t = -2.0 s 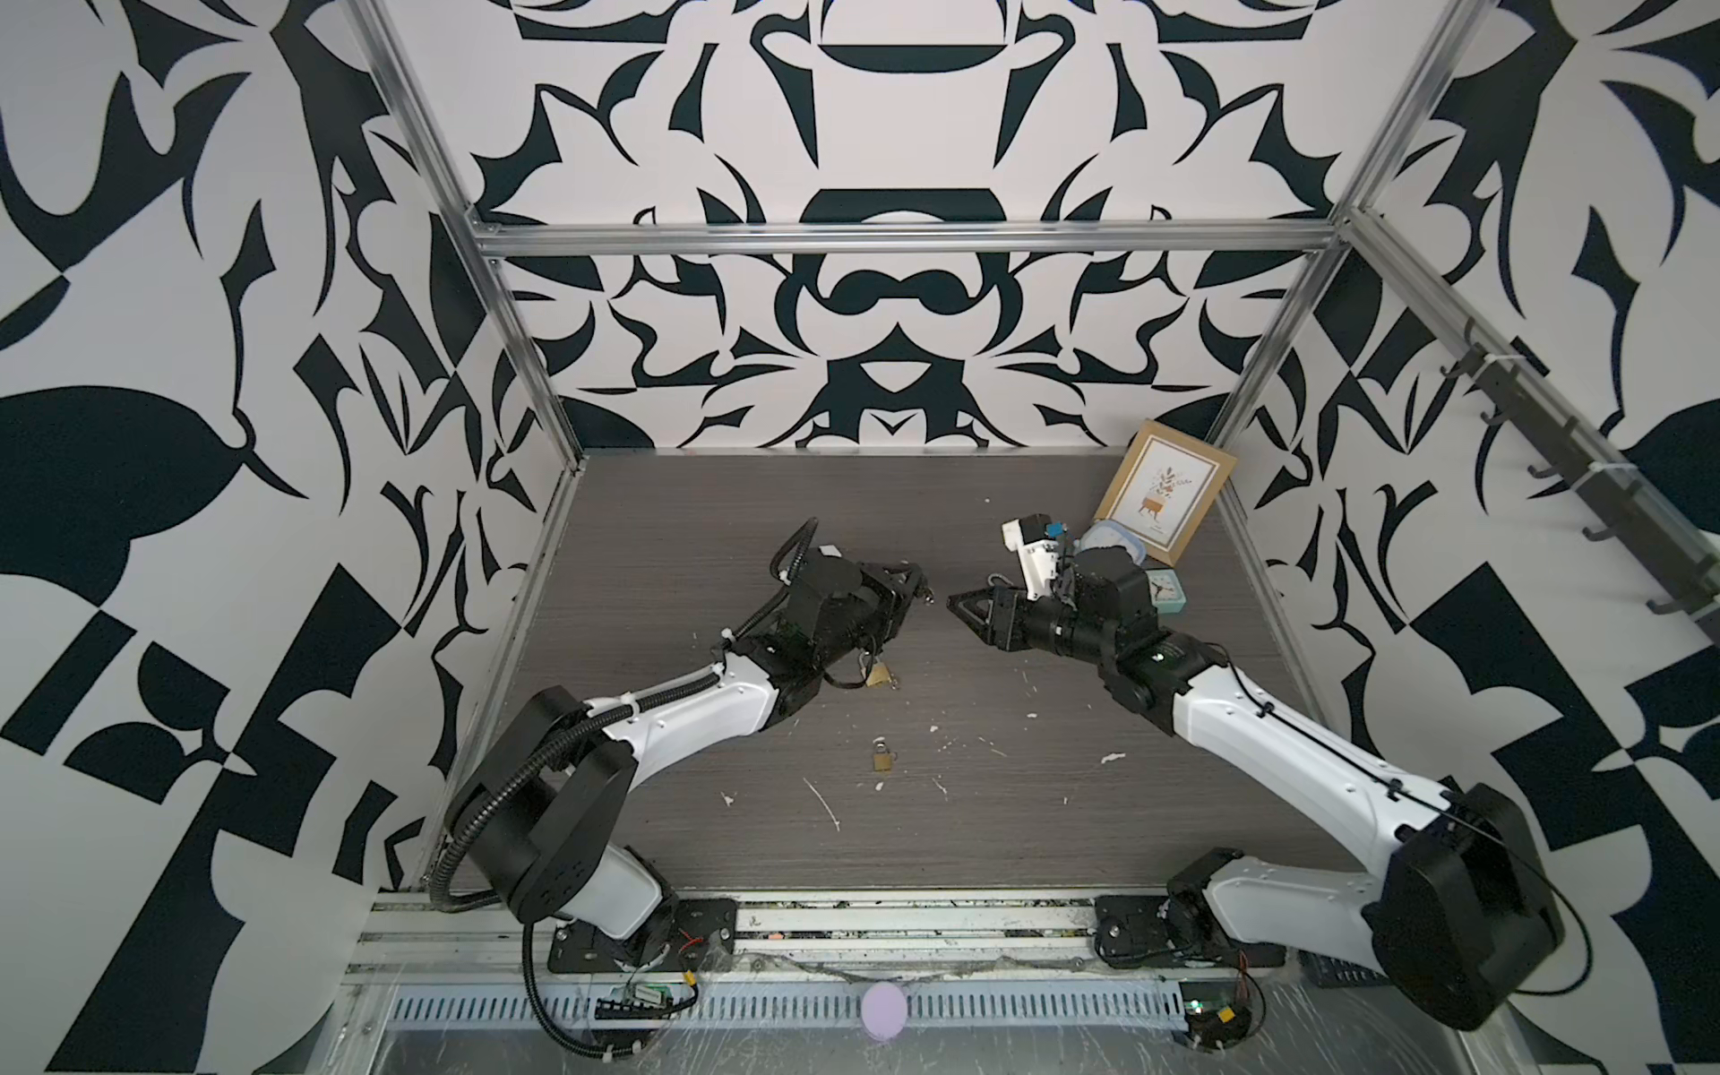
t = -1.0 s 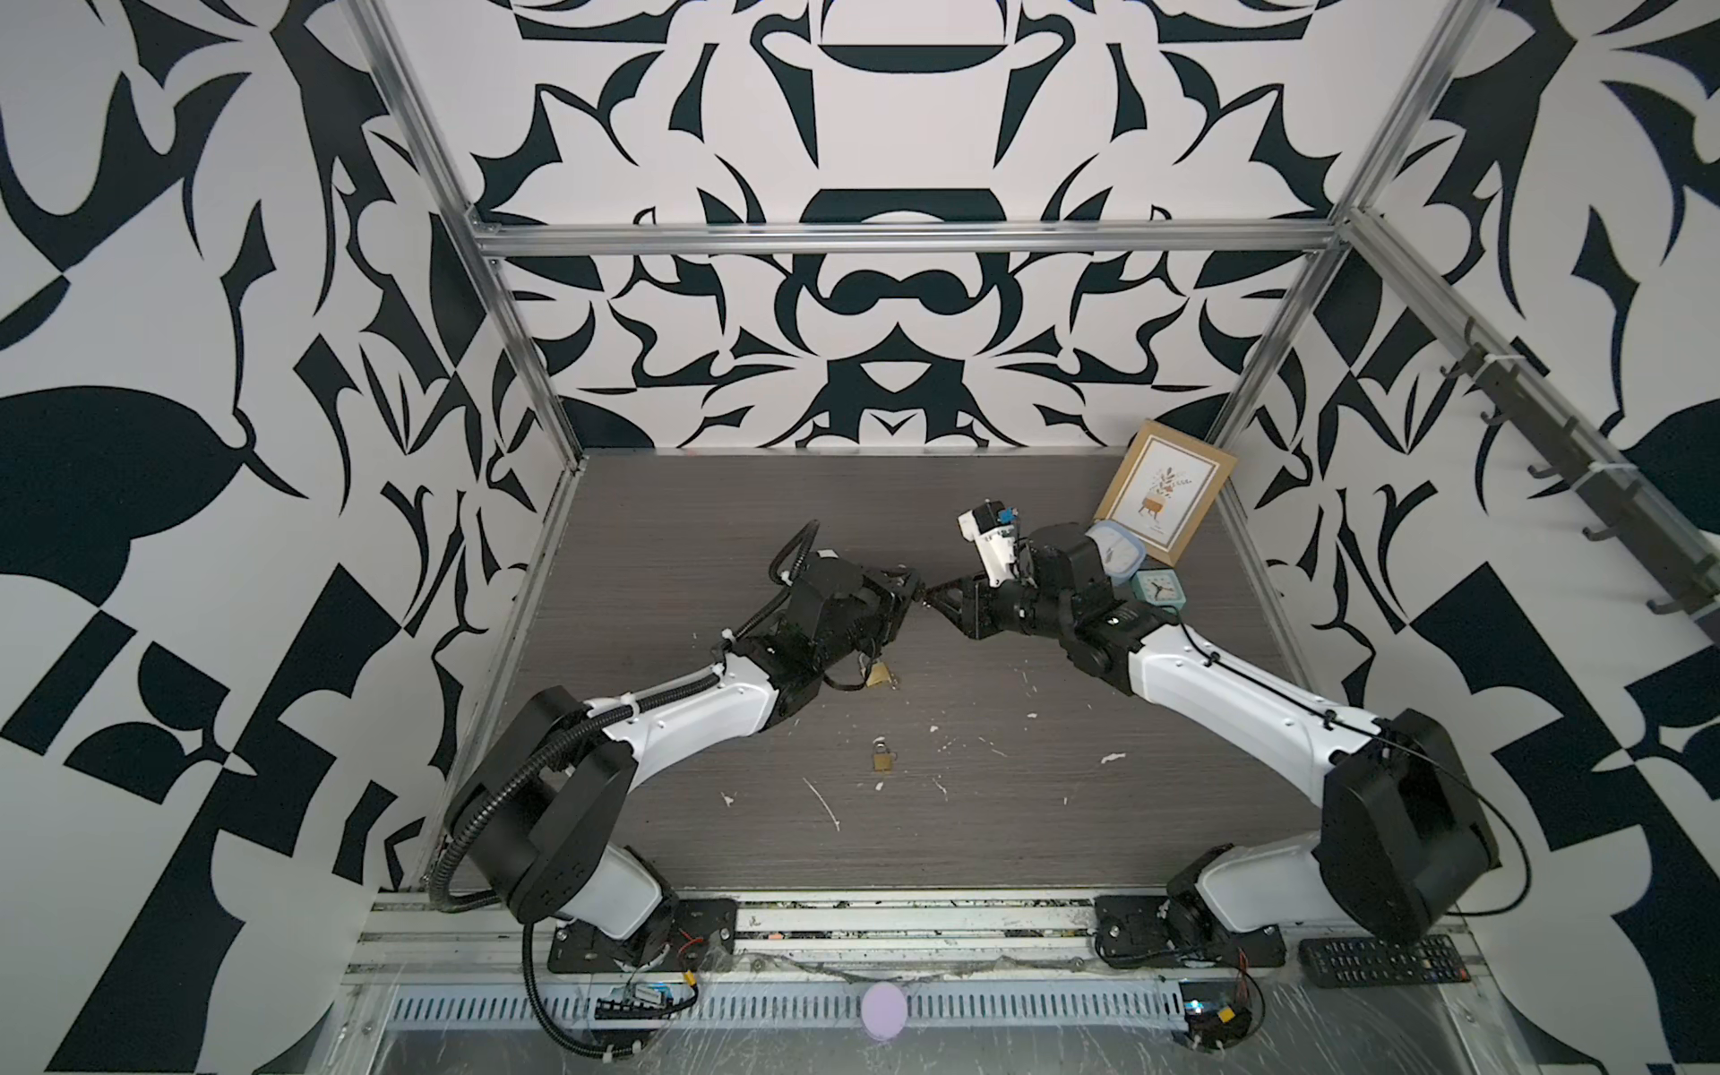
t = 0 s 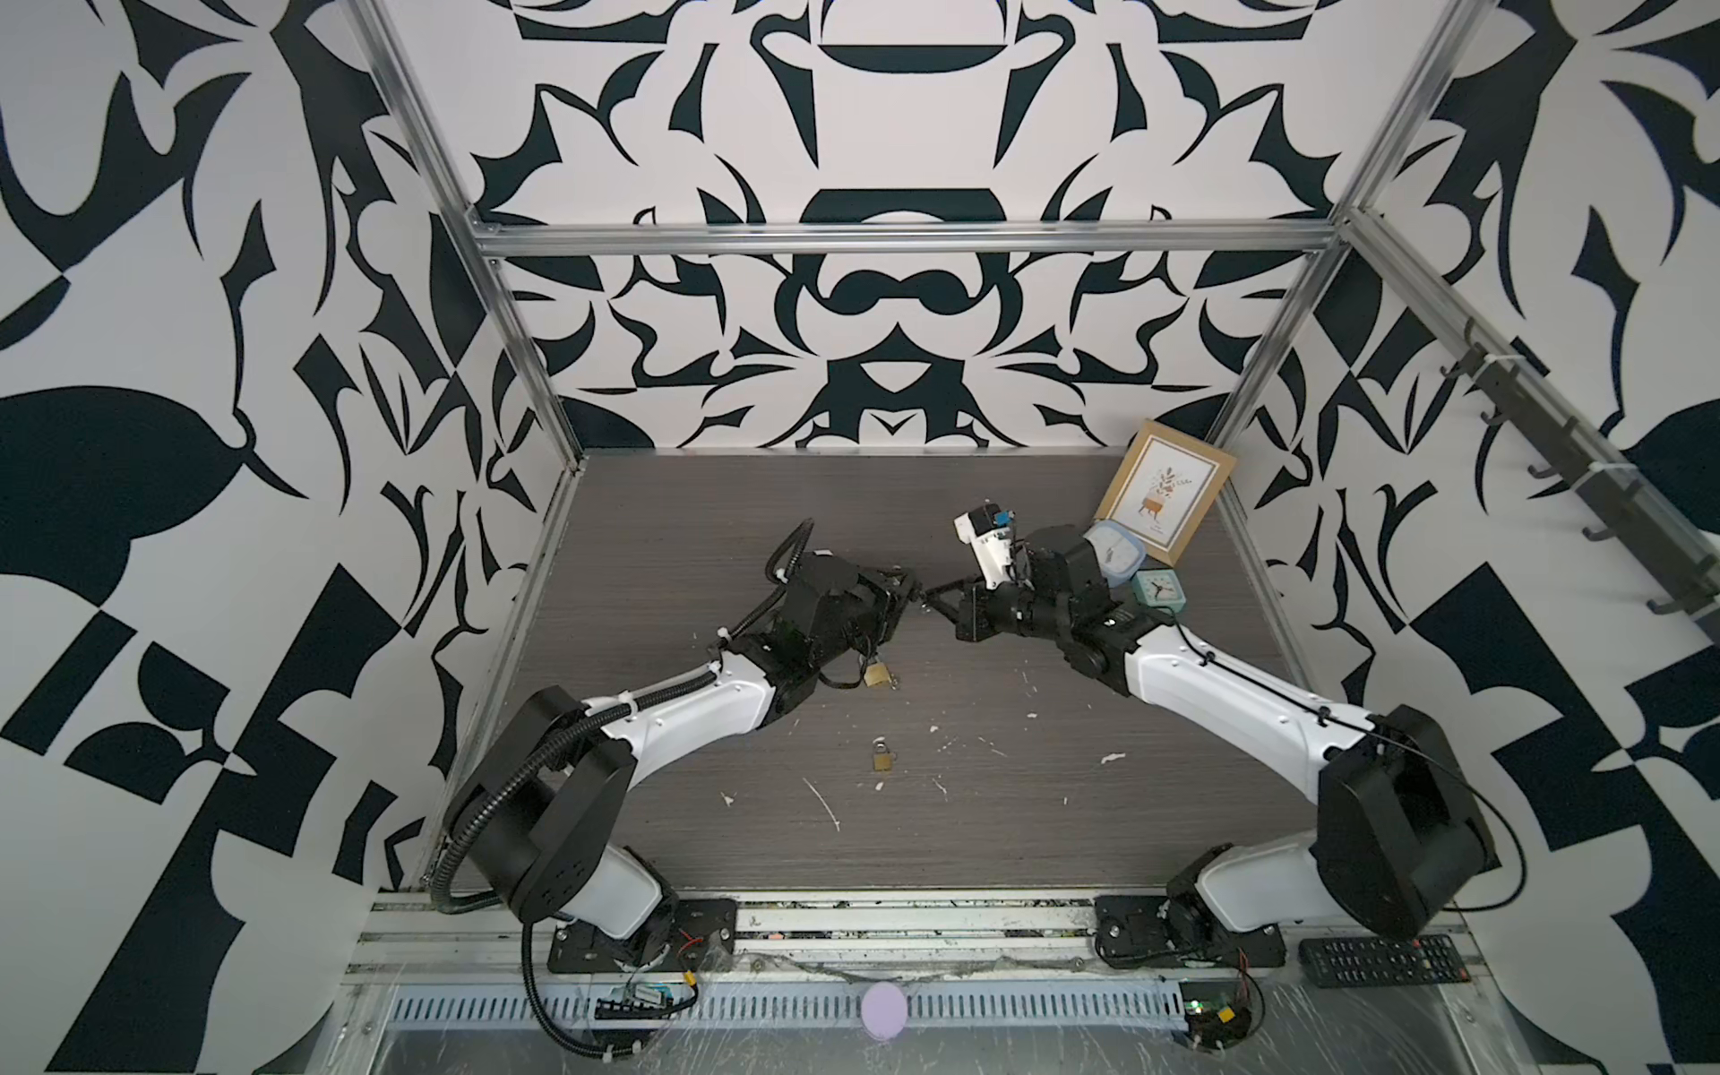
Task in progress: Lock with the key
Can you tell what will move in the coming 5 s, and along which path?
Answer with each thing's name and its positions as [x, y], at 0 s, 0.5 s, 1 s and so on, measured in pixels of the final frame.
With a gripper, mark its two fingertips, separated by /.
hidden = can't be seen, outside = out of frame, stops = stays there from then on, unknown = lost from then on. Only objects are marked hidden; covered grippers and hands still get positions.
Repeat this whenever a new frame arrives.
black padlock: [906, 586] [825, 548] hidden hidden hidden hidden [879, 586] stops
robot's left gripper: [903, 589]/[908, 572] [821, 539]/[832, 524] [836, 589]/[853, 585] [857, 589]/[874, 587] [863, 585]/[884, 583] [854, 573]/[886, 570] [704, 491]/[773, 479] [710, 550]/[773, 540] [718, 552]/[779, 543] [717, 555]/[778, 545] [696, 571]/[758, 547]
robot's right gripper: [926, 596]/[927, 596] [964, 647]/[964, 647] [957, 648]/[958, 648] [951, 646]/[952, 646] [944, 647]/[945, 647] [945, 642]/[945, 642] [923, 591]/[923, 591] [906, 589]/[906, 589] [899, 585]/[899, 585] [891, 585]/[898, 588] [900, 542]/[927, 548]

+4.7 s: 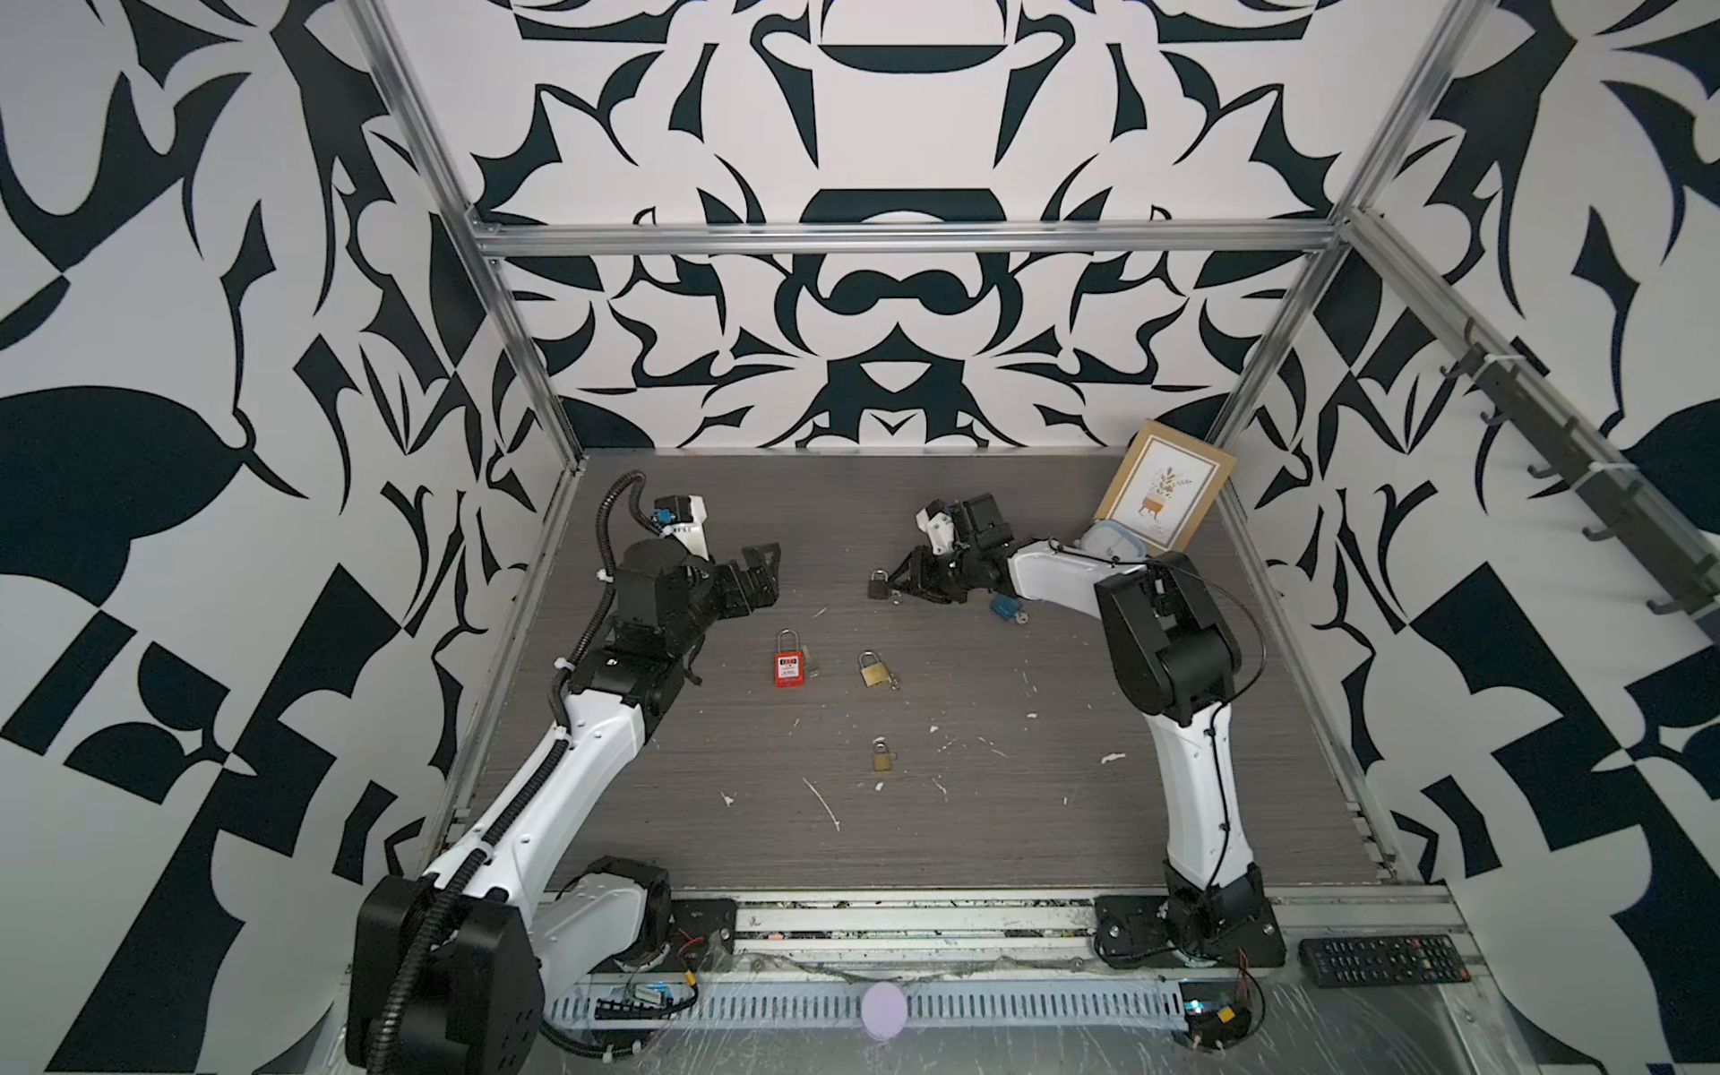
blue padlock: [1005, 605] [1005, 605] [1005, 605] hidden hidden [1005, 605] hidden hidden hidden [975, 707] [973, 709]
robot's left gripper: [712, 558]/[774, 547] [704, 573]/[763, 546] [796, 583]/[856, 558] [833, 624]/[896, 602] [842, 623]/[902, 606] [843, 625]/[903, 608] [840, 632]/[900, 615] [833, 632]/[894, 614] [809, 629]/[873, 617] [799, 634]/[864, 620] [884, 671]/[941, 663]
robot's right gripper: [889, 581]/[903, 585] [935, 525]/[975, 529] [1020, 626]/[1087, 624] [992, 607]/[1048, 605] [971, 595]/[1017, 588] [976, 599]/[1013, 593] [974, 612]/[1003, 606] [973, 622]/[994, 618] [961, 708]/[984, 704] [956, 687]/[1015, 681] [1072, 661]/[1142, 686]

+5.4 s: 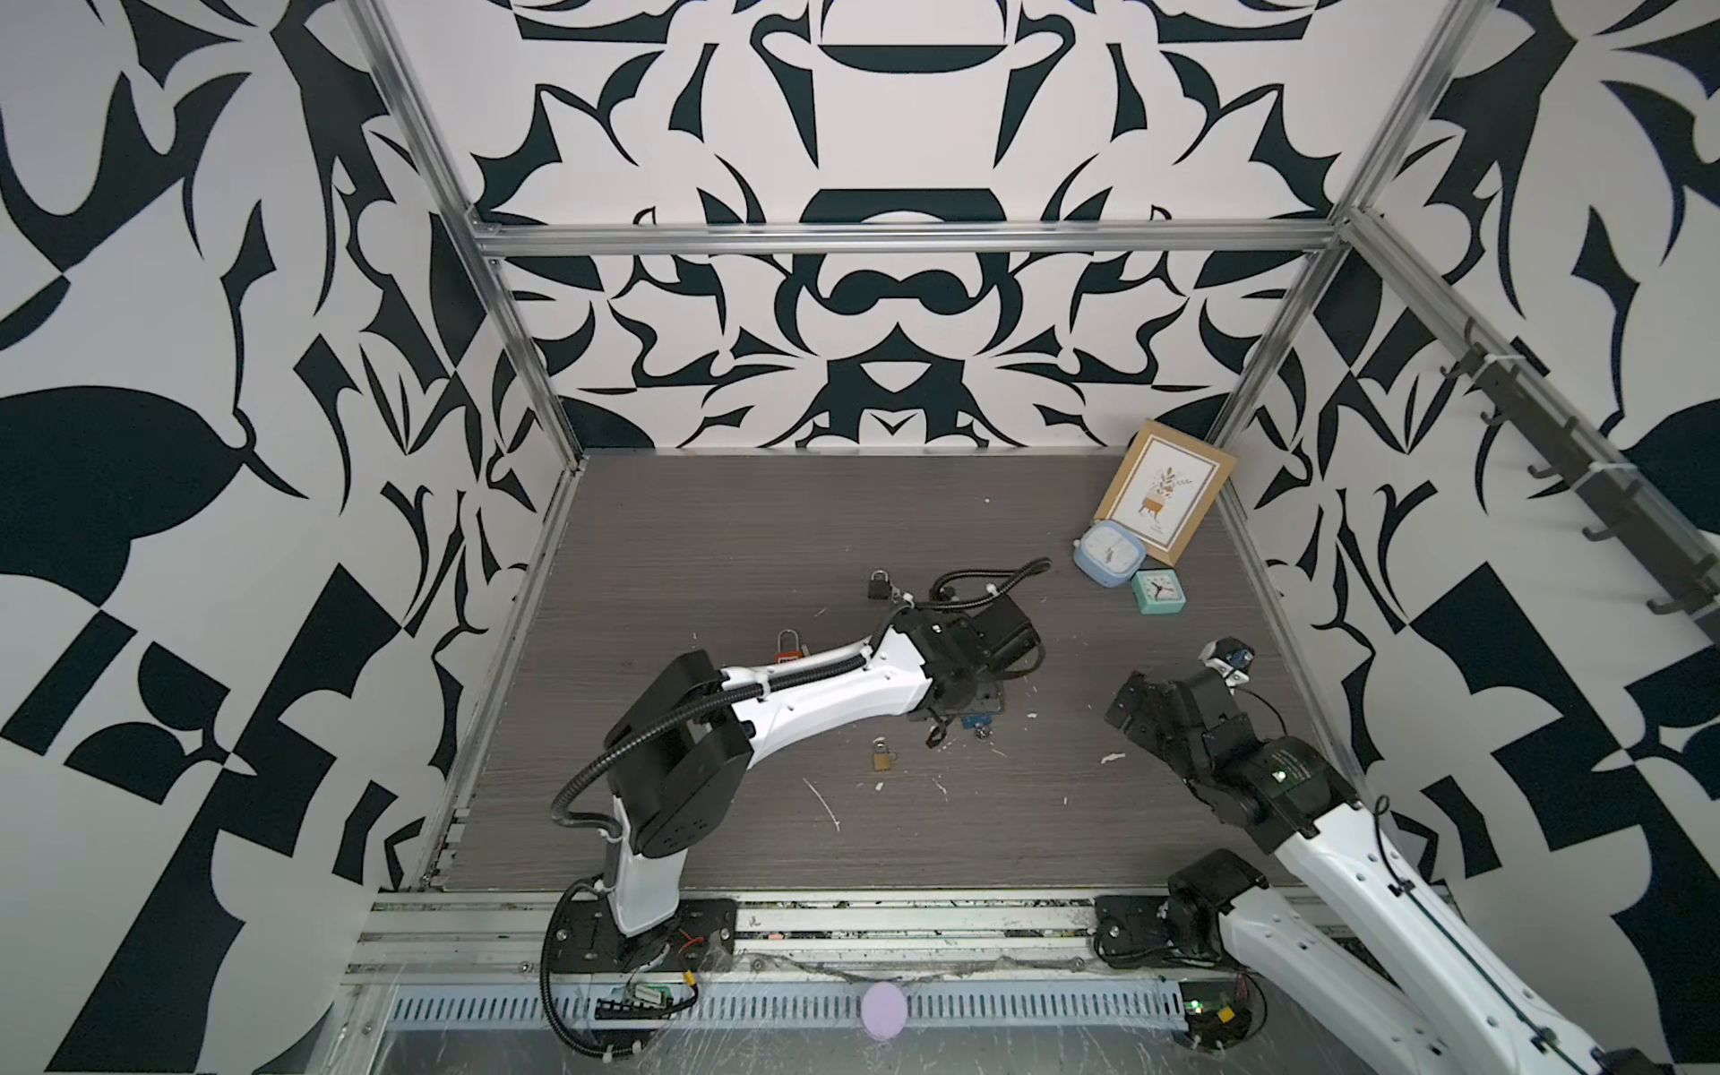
blue padlock: [973, 709] hidden hidden hidden hidden [926, 615] [901, 631] [891, 662] [898, 681] stops
robot's left gripper: [931, 695]/[984, 691] [947, 710]/[990, 707] [954, 713]/[993, 709] [957, 715]/[988, 710] [964, 716]/[989, 717] [903, 601]/[922, 609] [888, 621]/[900, 644] [894, 648]/[900, 677] [901, 664]/[905, 694] [907, 673]/[909, 704] [907, 683]/[909, 713]
robot's right gripper: [1125, 691]/[1193, 733] [1138, 708]/[1204, 751] [1129, 711]/[1195, 752] [1124, 712]/[1190, 751] [1115, 691]/[1182, 728] [1044, 624]/[1103, 638] [972, 629]/[1006, 627] [950, 723]/[980, 699] [937, 715]/[969, 694] [945, 687]/[981, 671] [985, 665]/[1030, 668]

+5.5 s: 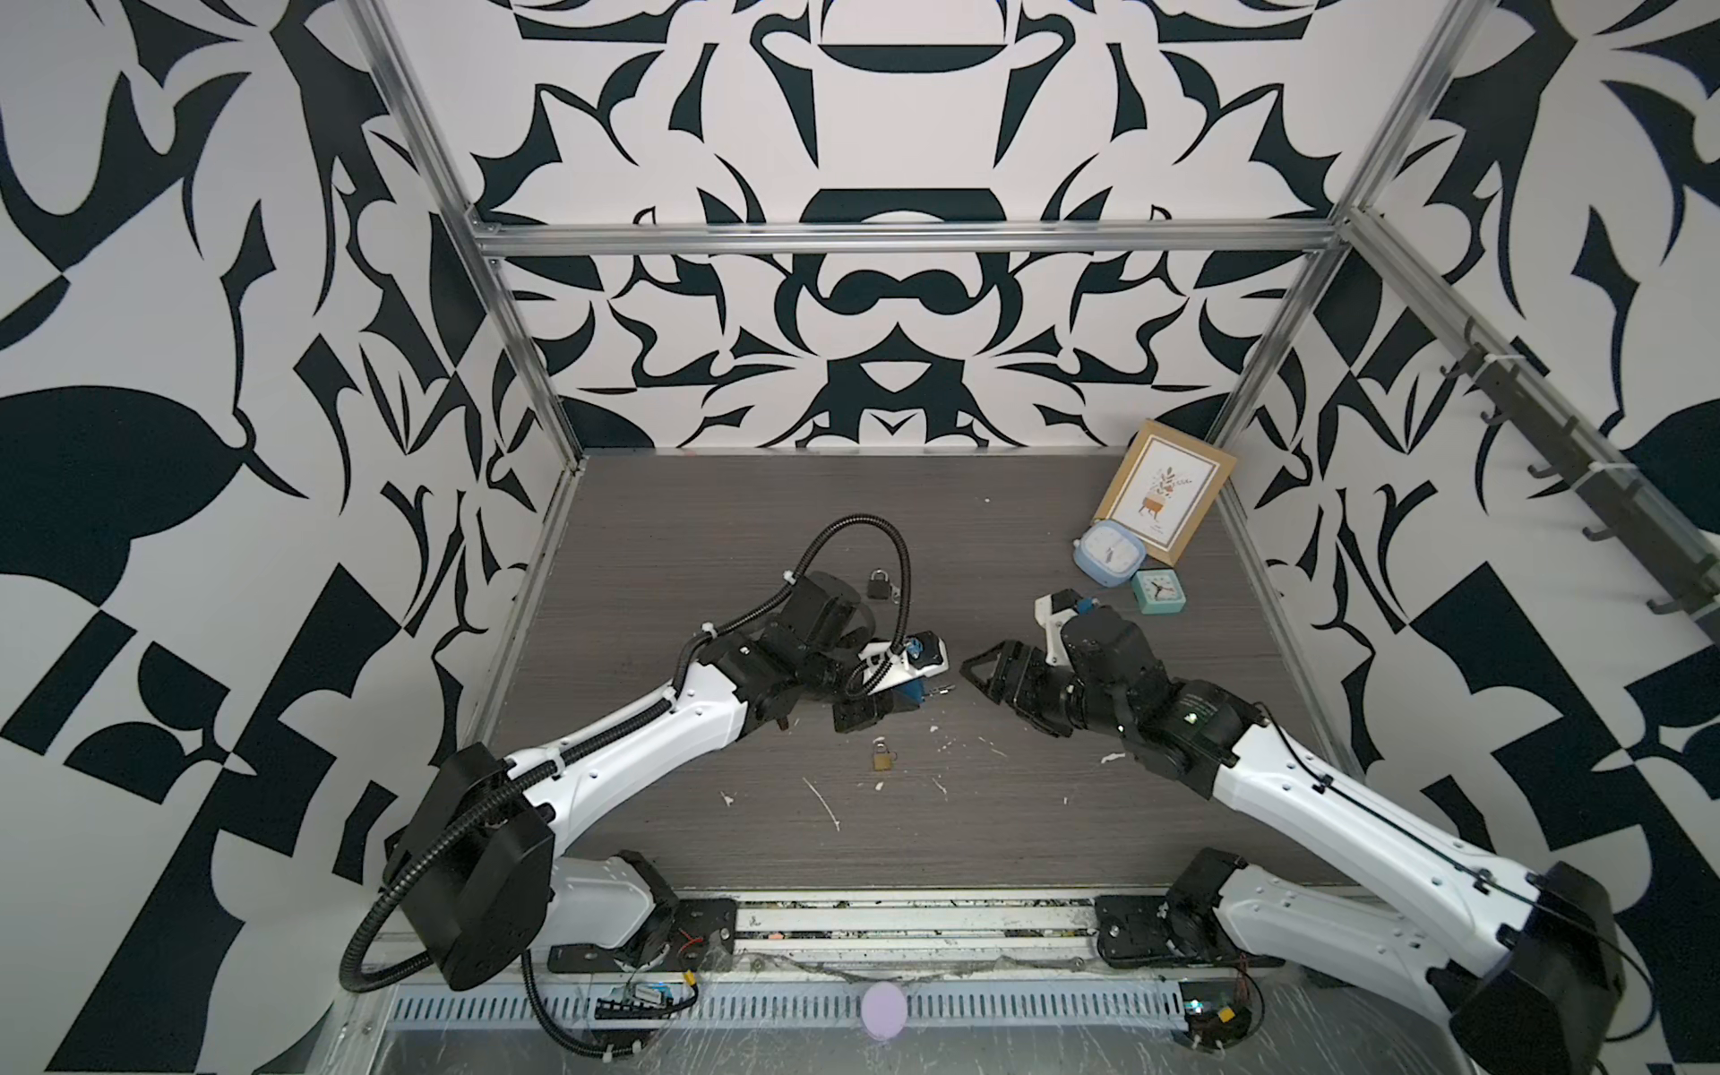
blue padlock: [911, 691] [908, 691] [911, 691] [913, 691] [916, 691] [916, 692] [916, 693] [918, 690] [919, 680] [917, 668] [914, 656]
robot's left gripper: [910, 676]/[915, 704] [908, 674]/[913, 702] [909, 673]/[914, 701] [909, 673]/[914, 701] [913, 673]/[919, 701] [914, 673]/[920, 701] [916, 669]/[922, 697] [917, 670]/[923, 698] [919, 664]/[926, 691] [913, 655]/[922, 681] [910, 640]/[921, 665]
robot's right gripper: [964, 667]/[998, 690] [941, 672]/[965, 693] [939, 675]/[950, 686] [937, 678]/[939, 680] [940, 680]/[942, 680] [940, 684]/[942, 684] [938, 682]/[940, 682] [934, 681]/[936, 681] [932, 675]/[934, 675] [926, 666]/[928, 666] [922, 652]/[924, 652]

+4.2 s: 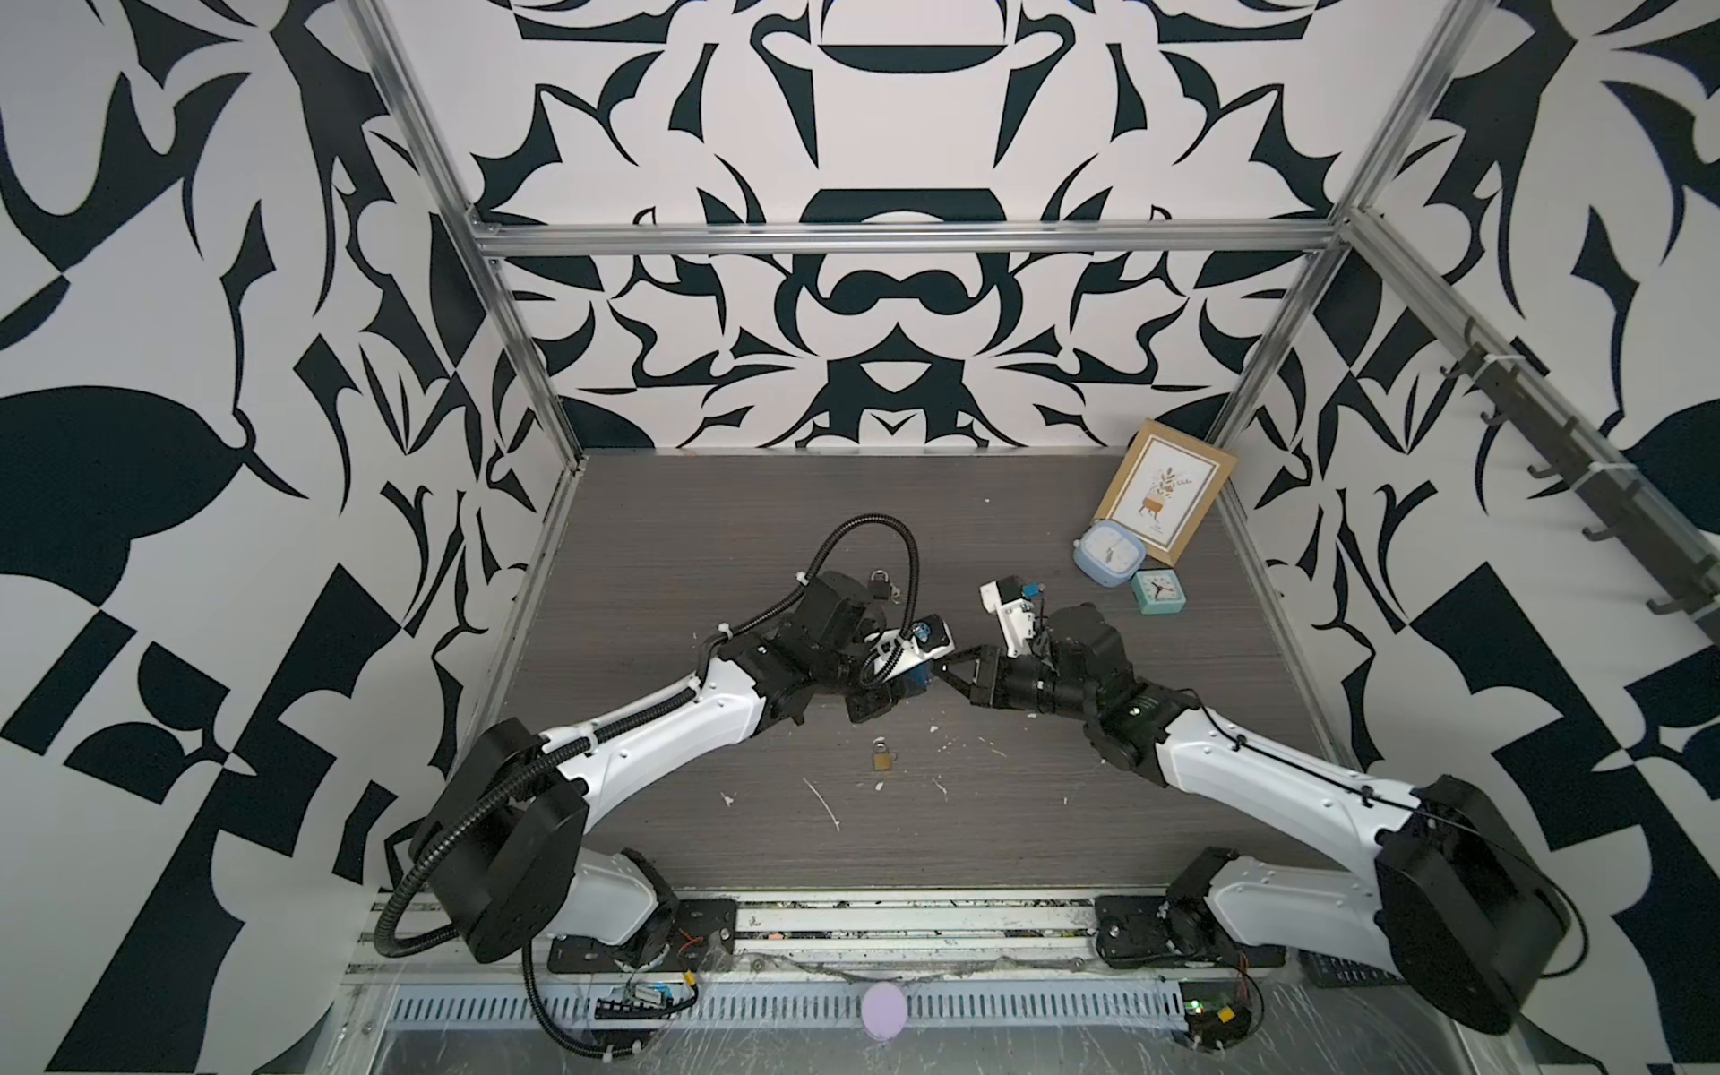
blue padlock: [919, 675] [916, 662] [911, 654] [909, 653] [910, 653] [911, 653] [917, 673] [924, 697] [932, 720] [929, 725] [931, 736]
robot's left gripper: [917, 659]/[925, 686] [912, 644]/[921, 669] [909, 641]/[919, 665] [906, 637]/[917, 660] [910, 635]/[922, 657] [909, 636]/[921, 657] [929, 645]/[939, 670] [948, 650]/[954, 665] [920, 611]/[945, 660] [912, 612]/[937, 663] [915, 621]/[939, 672]
robot's right gripper: [930, 670]/[932, 670] [925, 657]/[927, 657] [920, 653]/[922, 653] [915, 649]/[917, 650] [918, 648]/[919, 649] [913, 654]/[915, 654] [937, 657]/[938, 657] [953, 738]/[955, 739] [947, 700]/[949, 701] [932, 695]/[934, 696] [951, 722]/[952, 723]

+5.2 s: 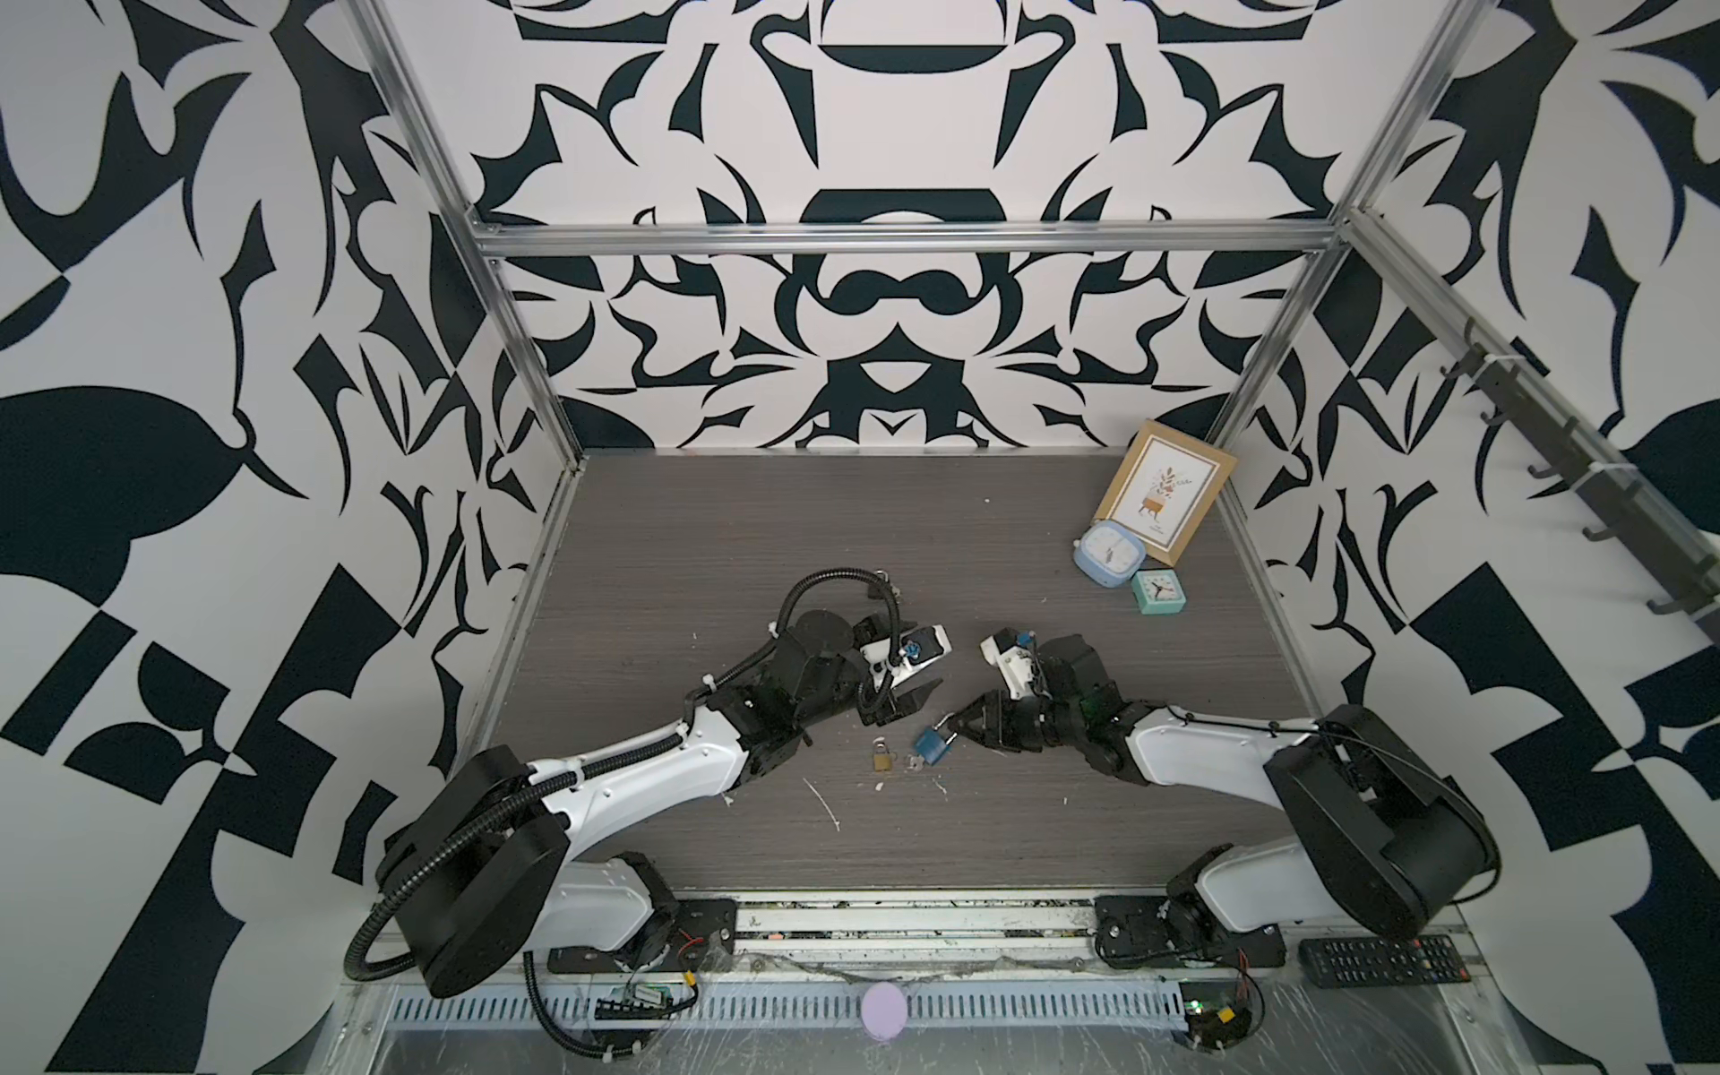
blue padlock: [933, 742] hidden hidden hidden hidden hidden hidden hidden hidden [965, 741] [973, 736]
robot's left gripper: [916, 626]/[938, 679] [931, 666]/[950, 727] [926, 704]/[953, 754] [919, 732]/[946, 775] [923, 736]/[947, 770] [925, 739]/[947, 770] [922, 740]/[945, 772] [922, 743]/[940, 767] [919, 746]/[933, 768] [958, 725]/[962, 754] [960, 709]/[962, 738]
robot's right gripper: [949, 723]/[957, 725] [966, 723]/[993, 728] [992, 716]/[1027, 723] [1006, 708]/[1044, 717] [1007, 711]/[1046, 721] [1007, 711]/[1046, 721] [1008, 712]/[1047, 721] [1008, 712]/[1047, 722] [1010, 706]/[1048, 717] [1008, 680]/[1034, 696] [1004, 707]/[1017, 717]

